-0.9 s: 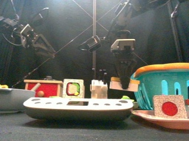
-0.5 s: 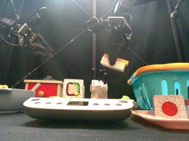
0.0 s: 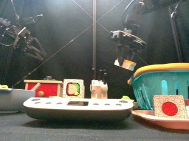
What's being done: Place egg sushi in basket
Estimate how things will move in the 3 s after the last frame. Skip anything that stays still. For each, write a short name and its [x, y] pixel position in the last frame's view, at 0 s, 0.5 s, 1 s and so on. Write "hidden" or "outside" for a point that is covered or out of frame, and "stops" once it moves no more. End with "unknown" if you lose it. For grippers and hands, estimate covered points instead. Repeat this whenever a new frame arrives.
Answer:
egg sushi: [125, 64] [142, 67] hidden hidden hidden hidden hidden
robot's left gripper: [38, 52] [35, 54] stops
robot's right gripper: [125, 58] [143, 61] [145, 74] [148, 81] [149, 84] [149, 81] [154, 78]

